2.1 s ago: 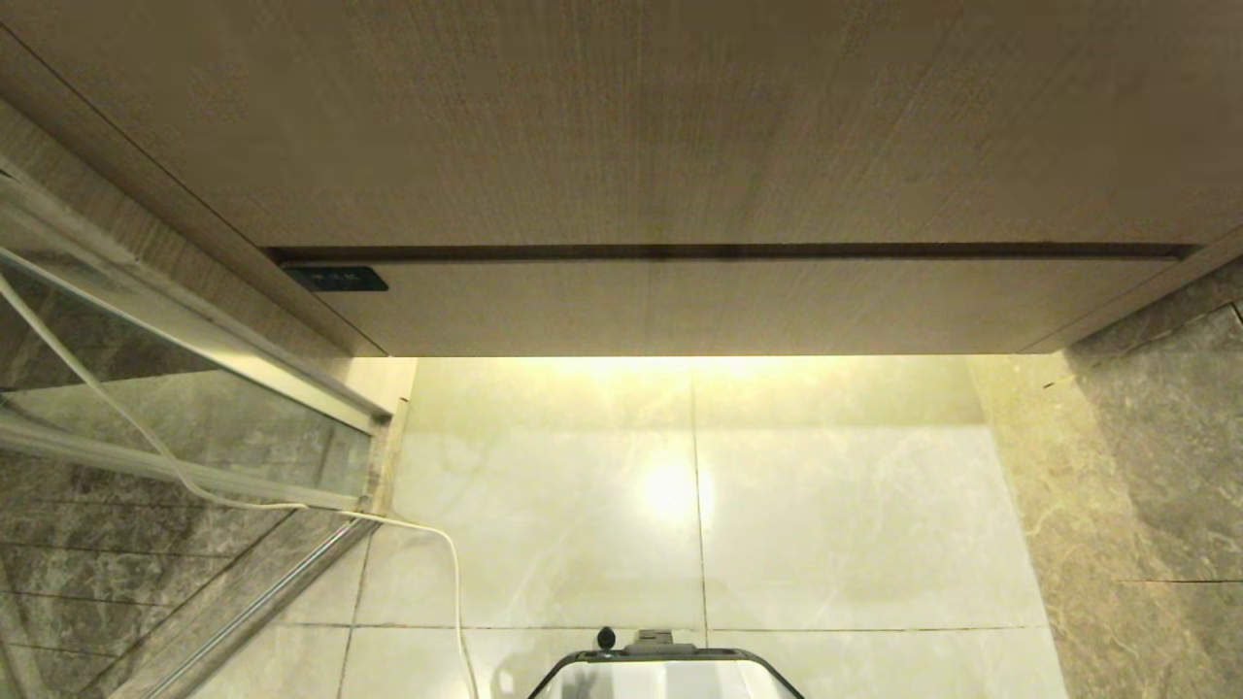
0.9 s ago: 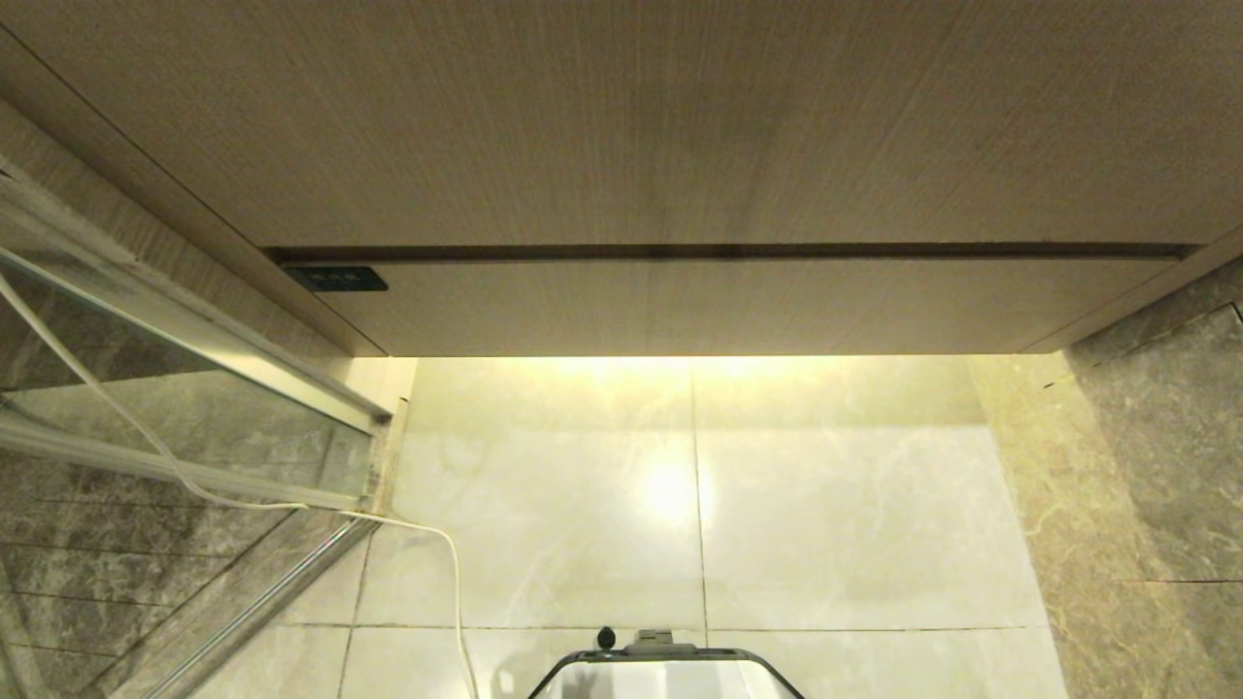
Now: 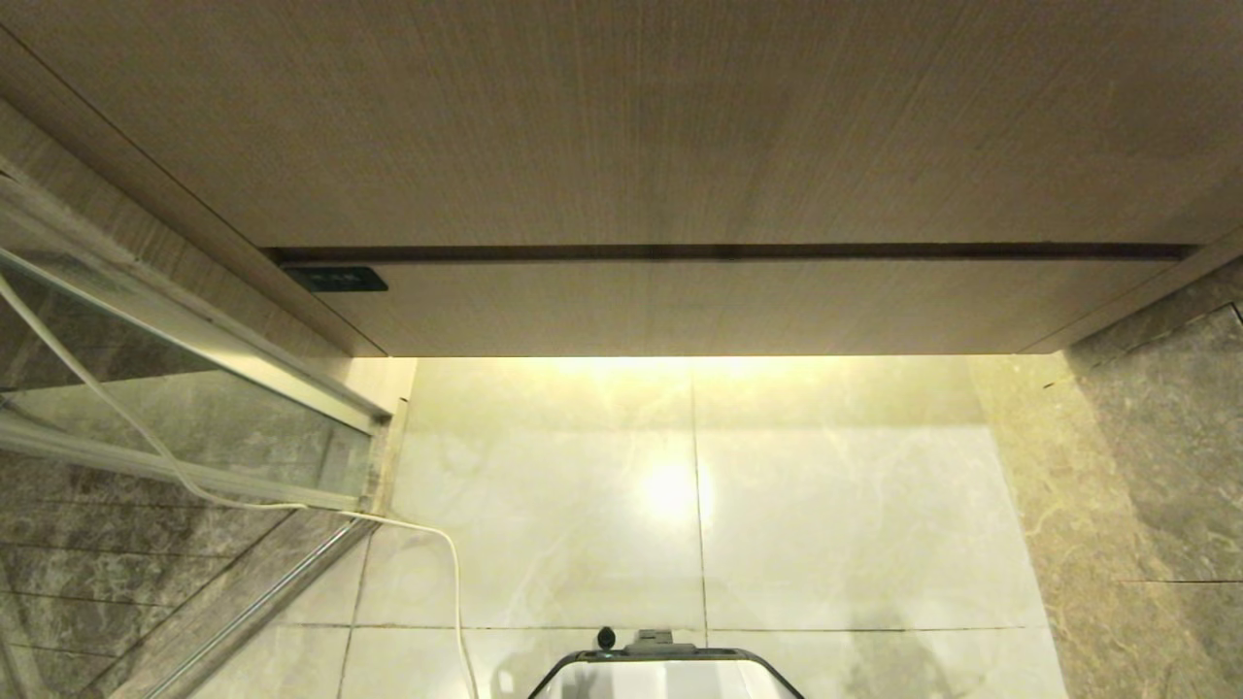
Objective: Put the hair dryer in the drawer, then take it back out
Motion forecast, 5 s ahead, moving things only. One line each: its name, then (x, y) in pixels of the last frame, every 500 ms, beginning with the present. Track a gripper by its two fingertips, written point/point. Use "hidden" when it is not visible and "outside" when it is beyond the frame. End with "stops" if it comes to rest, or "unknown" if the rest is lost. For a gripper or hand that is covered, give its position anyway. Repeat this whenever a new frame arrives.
robot's right gripper: outside (1183, 519)/(1185, 517) (927, 427)/(928, 424) (896, 435)/(899, 426) (850, 409)/(872, 336) (806, 404)/(835, 310) (799, 380)/(829, 287) (796, 356)/(832, 264) (792, 360)/(827, 270) (785, 346)/(824, 257) (780, 336)/(821, 251)

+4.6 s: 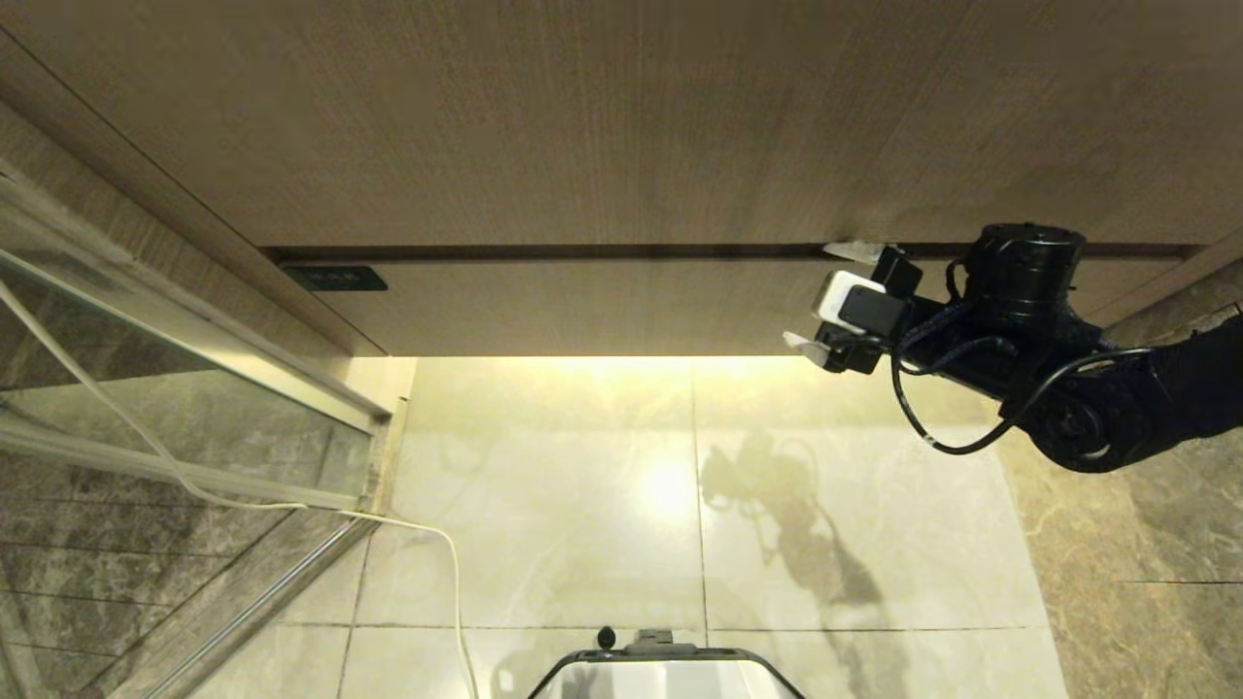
wooden drawer: (723, 303) (723, 303) (723, 305) (723, 316) (723, 332) (723, 349) (724, 365) (726, 381) (729, 405) (733, 442) (734, 466)
robot's right gripper: (783, 342)/(823, 254) (781, 338)/(821, 255) (797, 359)/(833, 280) (820, 386)/(854, 307) (838, 418)/(868, 338) (870, 440)/(899, 353) (1016, 483)/(1067, 384) (1178, 545)/outside outside outside outside

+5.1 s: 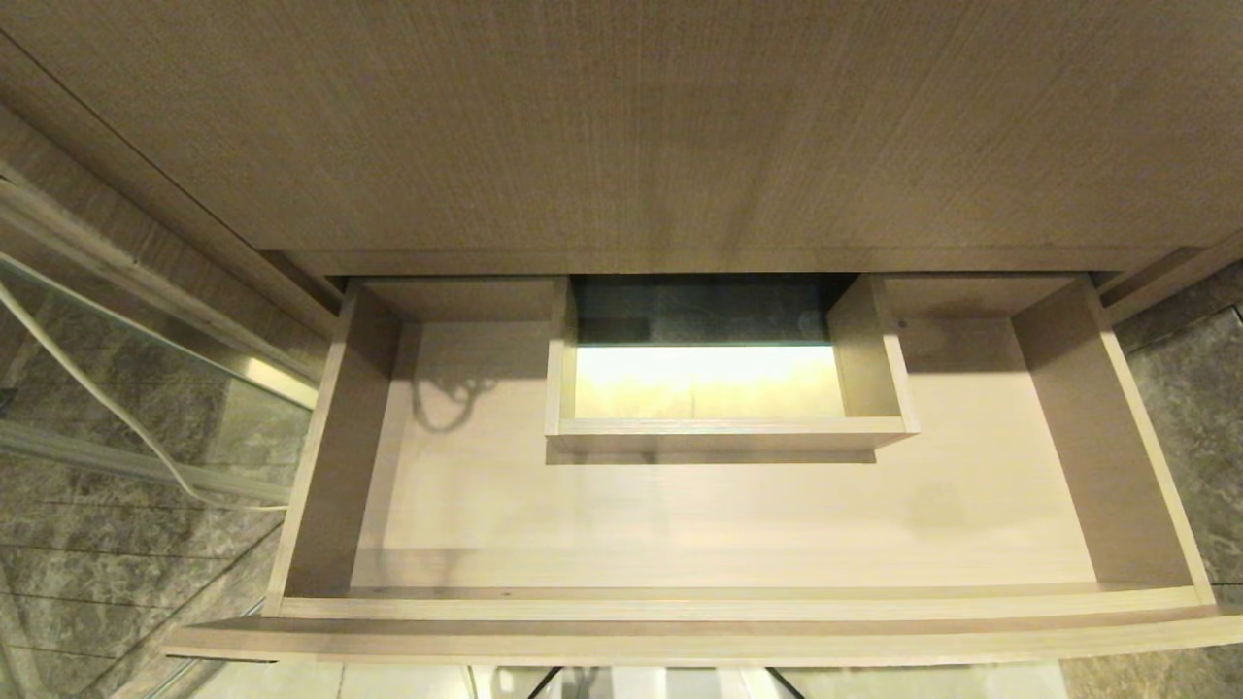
wooden drawer: (734, 472) (734, 472) (733, 472) (727, 471) (667, 474) (568, 485) (589, 483) (725, 469) (840, 497) (900, 516) (913, 523)

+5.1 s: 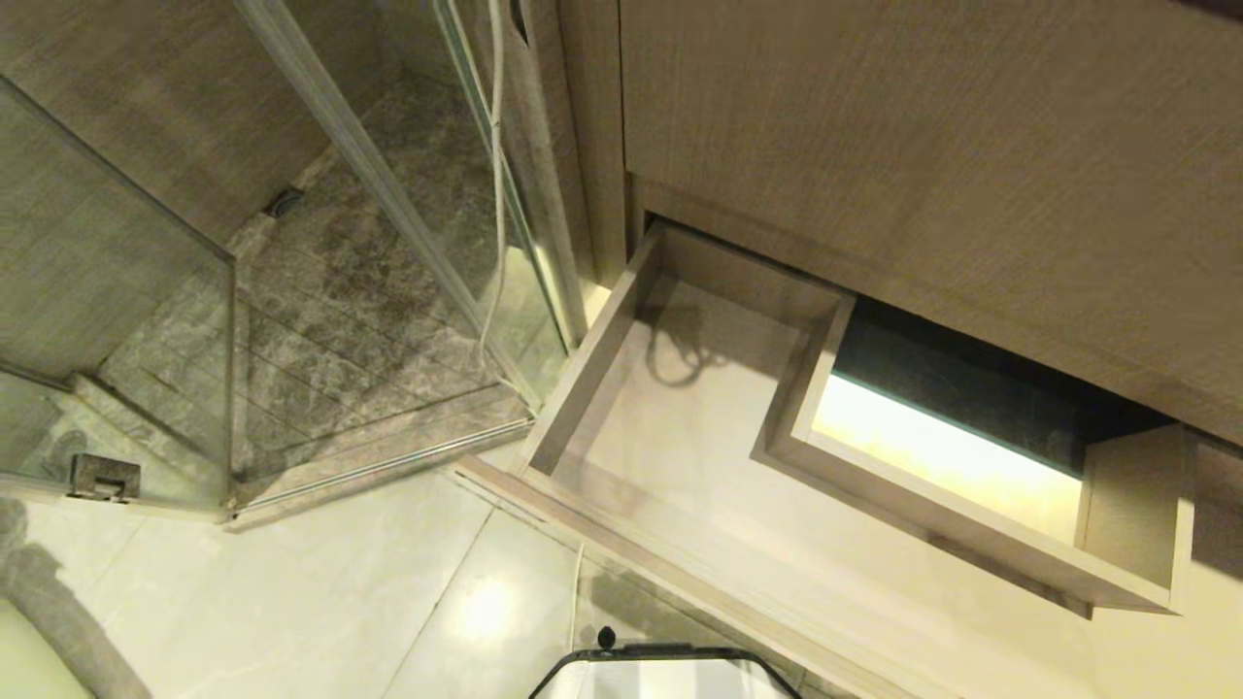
wooden drawer: (913, 524) (957, 557) (976, 569) (964, 563) (936, 549) (929, 546) (962, 579) (971, 588) (953, 576) (918, 552) (918, 556)
white hair dryer: hidden hidden hidden hidden hidden (1185, 10) hidden hidden hidden (1088, 29) (1131, 78)

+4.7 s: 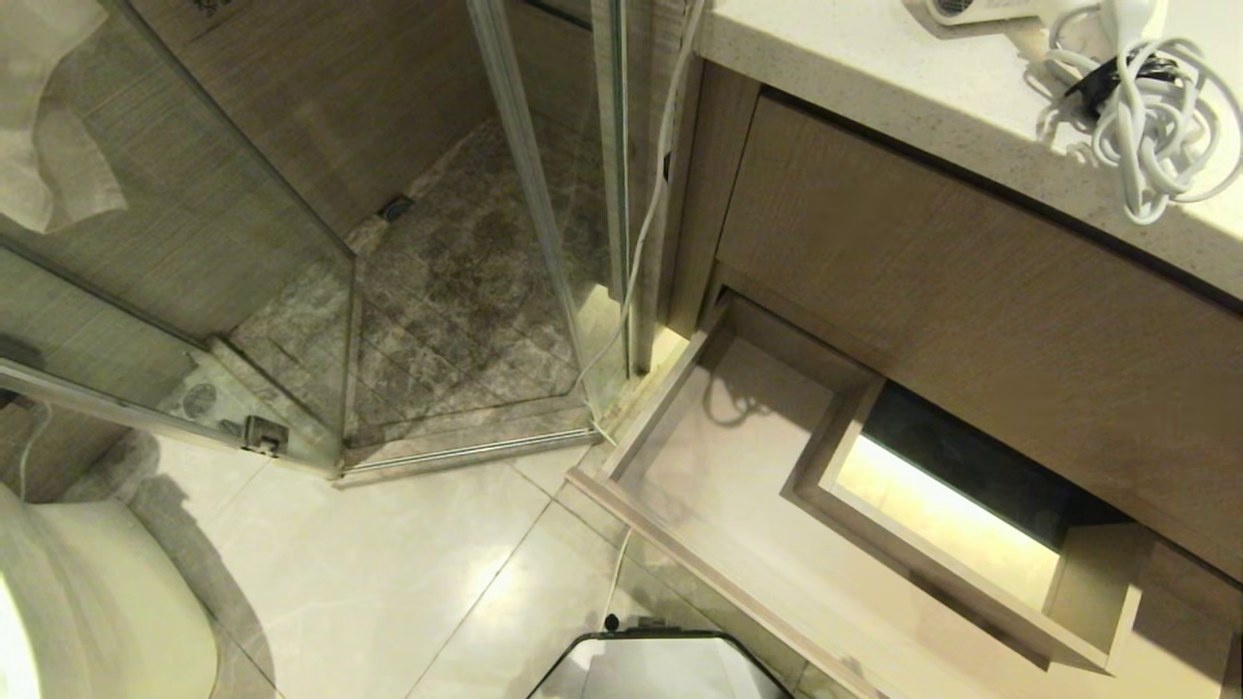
wooden drawer: (907, 544) (924, 562) (945, 587) (982, 633) (996, 649) (979, 628) (950, 601) (919, 573) (913, 567) (917, 580) (930, 615)
white hair dryer: (1088, 29) (1152, 102) (1208, 165) hidden hidden hidden hidden (1134, 175) (1134, 175) (1146, 193) (1173, 244)

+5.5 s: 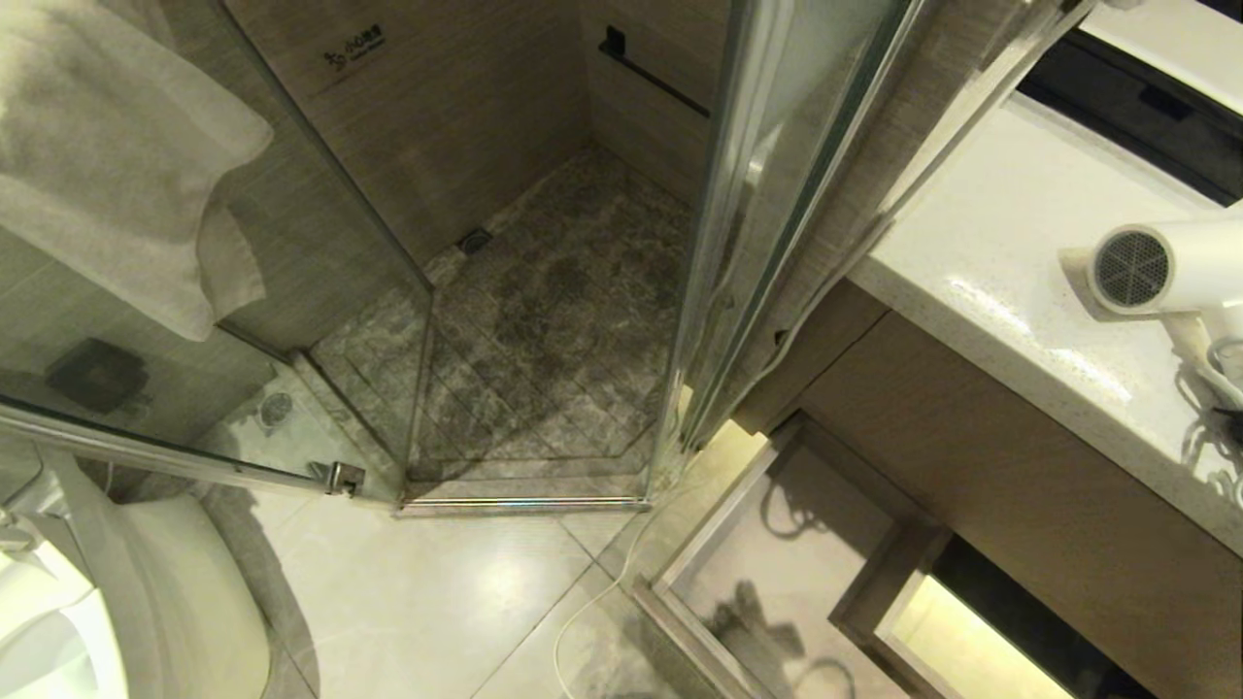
robot's right gripper: outside outside outside outside outside outside outside outside (1174, 469)/outside (1158, 440)/outside (1190, 405)/outside

